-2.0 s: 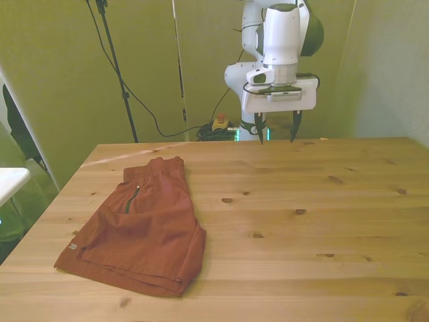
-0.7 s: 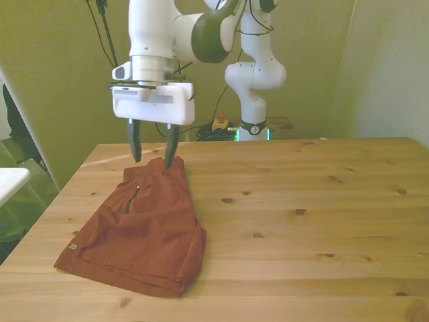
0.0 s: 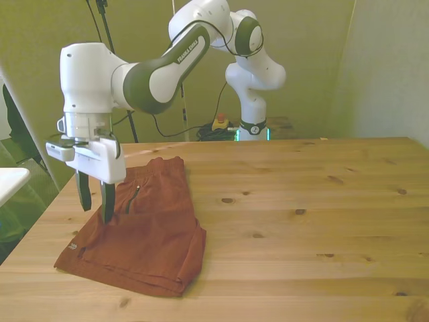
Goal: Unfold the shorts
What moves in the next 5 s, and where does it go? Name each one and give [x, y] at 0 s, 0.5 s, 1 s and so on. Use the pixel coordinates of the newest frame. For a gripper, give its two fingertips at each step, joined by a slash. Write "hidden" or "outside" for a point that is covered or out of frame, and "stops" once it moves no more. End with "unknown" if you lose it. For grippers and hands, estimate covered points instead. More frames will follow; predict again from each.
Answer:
rust-brown shorts: [138, 233] [138, 233] [138, 233] [138, 233] [138, 233] [138, 233] [139, 232] [144, 231] [163, 232] [183, 234] [187, 235]
gripper: [90, 209]/[108, 221] [97, 227]/[115, 239] [99, 227]/[115, 240] [103, 229]/[118, 239] [111, 234]/[118, 238] [113, 233]/[114, 233] [128, 213]/[128, 213] [195, 190]/[195, 190] [271, 202]/[271, 202] [298, 229]/[298, 229] [307, 209]/[319, 209]

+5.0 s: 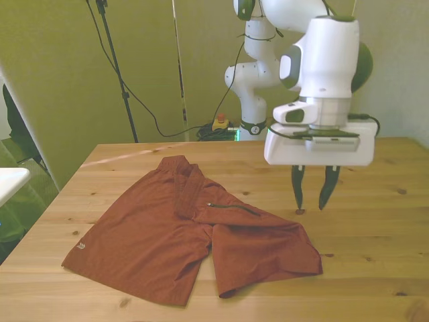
rust-brown shorts: [187, 235] [187, 235] [187, 235] [187, 235] [187, 235] [187, 235] [187, 234] [188, 234] [196, 229] [222, 212] [234, 204]
gripper: [307, 209]/[319, 209] [215, 176]/[235, 176] [176, 192]/[208, 192] [167, 205]/[199, 205] [169, 210]/[200, 209] [173, 211]/[197, 211] [181, 212]/[190, 212] [193, 205]/[193, 205] [235, 176]/[235, 176] [266, 161]/[266, 161] [274, 156]/[274, 156]

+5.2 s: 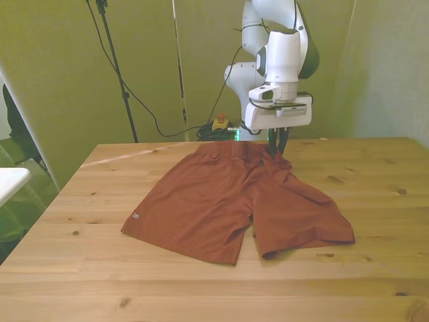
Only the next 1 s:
gripper: [277, 156]/[277, 156] [284, 153]/[293, 151] [290, 140]/[309, 136]

